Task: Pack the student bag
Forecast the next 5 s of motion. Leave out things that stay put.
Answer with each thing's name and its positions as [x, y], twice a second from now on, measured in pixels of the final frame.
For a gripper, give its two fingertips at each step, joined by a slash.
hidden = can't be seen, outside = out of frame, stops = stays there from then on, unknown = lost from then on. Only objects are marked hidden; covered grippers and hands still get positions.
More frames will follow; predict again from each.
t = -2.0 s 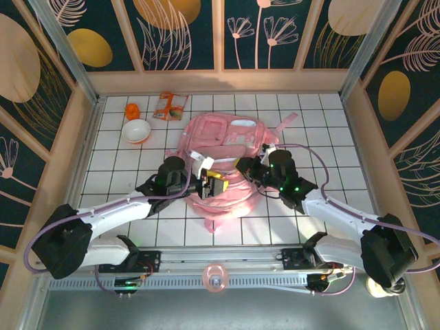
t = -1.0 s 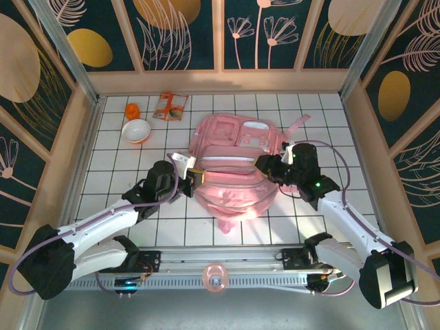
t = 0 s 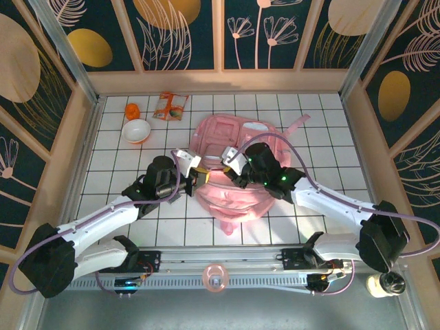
pink backpack: [238, 167] [239, 174] [239, 173] [239, 173] [243, 172] [244, 173] [245, 173] [245, 173] [245, 173] [244, 168] [243, 165]
robot's left gripper: [207, 173]/[207, 173] [202, 167]/[202, 167] [202, 170]/[202, 170] [202, 168]/[202, 169] [206, 162]/[206, 162] [193, 150]/[206, 160] [207, 153]/[217, 171] [213, 157]/[215, 159] [211, 155]/[213, 157] [197, 129]/[211, 135] [168, 154]/[186, 147]
robot's right gripper: [226, 169]/[227, 166] [234, 166]/[239, 158] [217, 175]/[223, 160] [216, 172]/[217, 170] [227, 168]/[227, 167] [229, 169]/[229, 167] [227, 170]/[227, 169] [237, 164]/[240, 156] [247, 160]/[248, 160] [243, 150]/[245, 150] [244, 151]/[245, 150]

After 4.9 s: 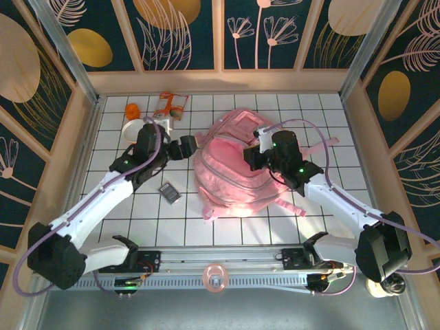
small grey calculator: [170, 193] [169, 194] [168, 194] [168, 195] [179, 180] [200, 167] [218, 160] [231, 154] [233, 156] hidden hidden
robot's left gripper: [174, 143]/[193, 140] [159, 184]/[176, 173] [160, 199]/[176, 188] [163, 200]/[173, 192] [168, 189]/[177, 180] [197, 167]/[204, 159] [213, 163]/[221, 153] [216, 159]/[225, 148] [202, 160]/[213, 149] [200, 144]/[213, 138] [211, 167]/[217, 164]
robot's right gripper: [244, 151]/[245, 150] [243, 151]/[244, 150] [241, 151]/[242, 151] [238, 154]/[239, 154] [238, 154]/[239, 154] [237, 152]/[238, 152] [237, 151]/[238, 151] [237, 151]/[238, 151] [239, 154]/[240, 154] [247, 162]/[258, 160] [263, 176]/[273, 179]

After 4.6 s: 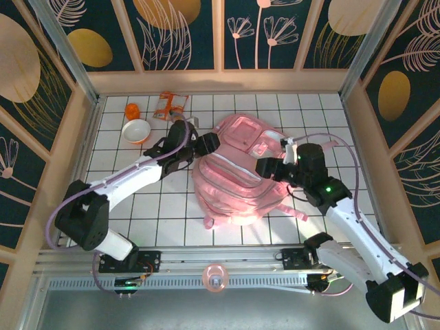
pink backpack: [244, 171] [245, 171] [245, 171] [247, 171] [248, 172] [249, 174] [250, 174] [250, 174] [251, 174] [253, 177] [254, 178]
robot's left gripper: [204, 145]/[217, 140] [215, 173]/[220, 171] [189, 156]/[200, 150] [202, 168]/[208, 165] [211, 187]/[219, 184] [188, 142]/[201, 153] [194, 150]/[203, 167] [197, 159]/[202, 176] [202, 161]/[202, 178] [216, 168]/[212, 185] [217, 177]/[215, 186]
robot's right gripper: [255, 163]/[267, 164] [264, 172]/[274, 175] [246, 159]/[257, 152] [239, 168]/[252, 162] [272, 170]/[284, 174] [246, 167]/[257, 158] [233, 198]/[239, 183] [234, 199]/[239, 184] [242, 183]/[243, 182] [246, 185]/[247, 184] [248, 183]/[248, 182]

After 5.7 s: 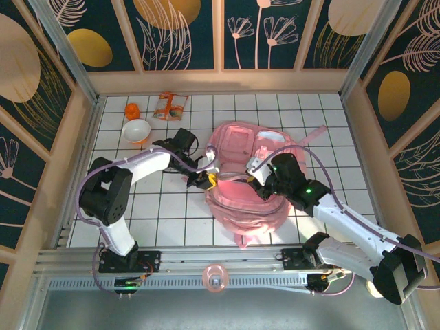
pink backpack: [254, 178] [254, 178] [251, 178] [245, 177] [245, 177] [245, 177] [245, 177] [247, 172] [250, 166] [250, 166] [243, 169]
robot's left gripper: [216, 181]/[216, 186] [216, 182]/[216, 185] [212, 186]/[212, 186] [209, 187]/[209, 187] [209, 187]/[209, 187] [208, 188]/[208, 188] [213, 196]/[213, 196] [220, 189]/[223, 204] [222, 174]/[222, 195] [232, 175]/[231, 187] [226, 182]/[226, 183]
robot's right gripper: [249, 179]/[249, 178] [249, 177]/[249, 176] [245, 173]/[246, 173] [244, 175]/[253, 176] [233, 194]/[238, 204] [234, 190]/[235, 191] [234, 186]/[234, 186] [238, 179]/[238, 179] [251, 176]/[251, 176] [251, 176]/[251, 176] [249, 173]/[249, 173]

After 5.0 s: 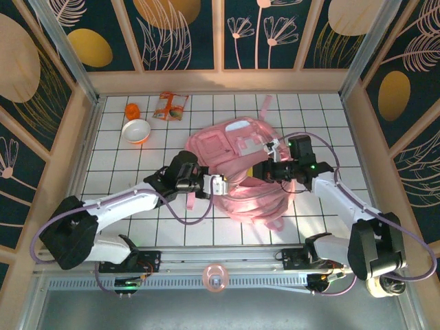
robot's left gripper: [226, 183]/[226, 183] [227, 184]/[227, 185] [229, 184]/[229, 184] [230, 182]/[230, 182] [229, 182]/[229, 182] [229, 183]/[229, 183] [229, 182]/[229, 183] [226, 175]/[228, 183] [191, 163]/[203, 162] [196, 160]/[208, 155] [200, 142]/[211, 137]
robot's right gripper: [249, 173]/[249, 173] [255, 168]/[264, 170] [234, 189]/[244, 191] [241, 186]/[242, 186] [246, 184]/[246, 184] [245, 187]/[248, 188] [251, 186]/[251, 186] [257, 187]/[257, 187] [254, 191]/[254, 191] [239, 195]/[239, 195] [227, 194]/[227, 194]

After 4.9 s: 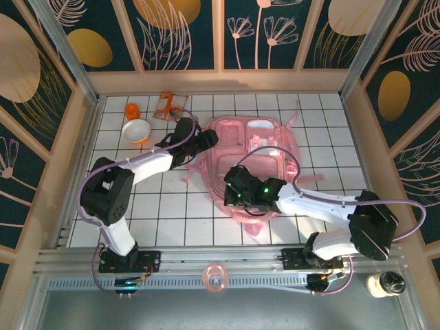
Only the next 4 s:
robot's left gripper: [203, 142]/[214, 137] [189, 165]/[197, 157] [207, 180]/[213, 173] [218, 186]/[223, 180] [222, 182]/[222, 182] [220, 181]/[220, 181] [219, 182]/[219, 182] [216, 180]/[216, 180] [207, 179]/[216, 169]
robot's right gripper: [228, 195]/[228, 195] [225, 192]/[225, 192] [225, 192]/[225, 192] [225, 192]/[225, 192] [228, 193]/[228, 193] [234, 191]/[236, 191] [233, 193]/[236, 193] [243, 191]/[243, 191] [244, 191]/[244, 191]

